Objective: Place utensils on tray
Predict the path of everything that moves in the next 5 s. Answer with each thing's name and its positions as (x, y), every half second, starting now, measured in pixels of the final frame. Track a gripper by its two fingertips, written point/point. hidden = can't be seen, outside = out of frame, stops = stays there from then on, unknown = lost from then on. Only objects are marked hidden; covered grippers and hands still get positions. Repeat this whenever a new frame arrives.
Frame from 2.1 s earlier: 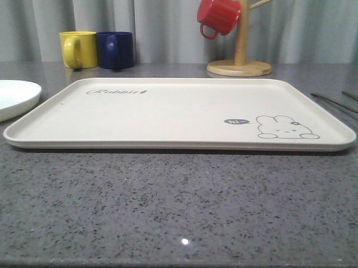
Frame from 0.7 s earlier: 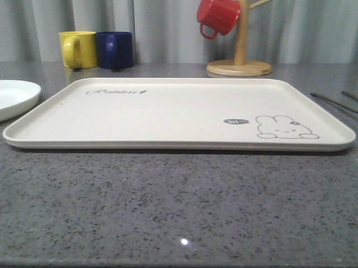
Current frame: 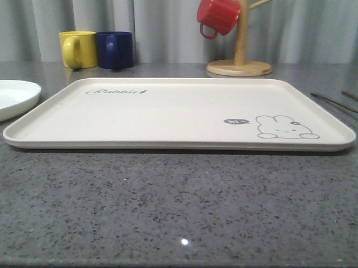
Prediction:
white plate: (15, 99) (15, 99) (15, 99) (15, 99) (12, 95) (9, 70) (38, 28) (85, 55) (123, 89) (131, 101) (131, 102)
robot's left gripper: outside outside outside outside outside outside outside outside (60, 45)/(61, 45) (61, 61)/(65, 60) (46, 35)/(66, 29)

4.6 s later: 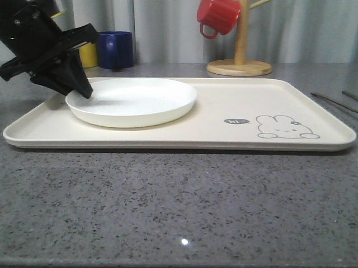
robot's left gripper: (60, 61)/(66, 59) (42, 24)/(62, 18) outside outside outside outside outside stops
robot's right gripper: outside outside outside outside outside outside outside outside outside (343, 77)/outside (331, 99)/(357, 102)

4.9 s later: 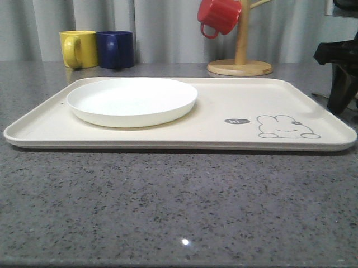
metal fork: (342, 105) (336, 76) (310, 68) (253, 88) (236, 106) (233, 112) stops
pair of metal chopsticks: (352, 96) (352, 96) (352, 96) (352, 96) (352, 96) (352, 96) (352, 96) (352, 96) (352, 96) (348, 87) (343, 73)
robot's right gripper: (330, 99)/outside (342, 97)/(346, 97) (298, 35)/(302, 36) (237, 65)/(241, 66) (223, 88)/(227, 89) (216, 95)/(230, 99) (234, 60)/(257, 65) outside outside outside outside

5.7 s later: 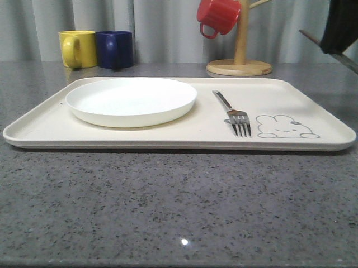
pair of metal chopsticks: (335, 53) (275, 92) (267, 101) (263, 104) (263, 109) (262, 112) stops
robot's right gripper: (322, 36)/(331, 38) (259, 73)/(266, 75) (252, 81)/(259, 83) (249, 92)/(255, 94) (243, 89)/(260, 94) (299, 46)/(320, 50) outside outside outside outside outside

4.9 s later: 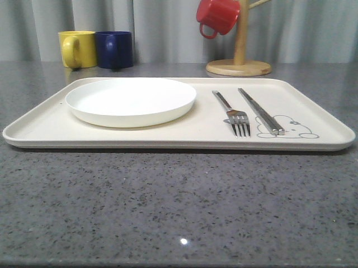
robot's right gripper: outside (312, 41)/(316, 42) (283, 84)/(288, 84) (281, 93)/(287, 94) (275, 82)/(296, 85) (356, 1)/outside outside outside outside outside outside

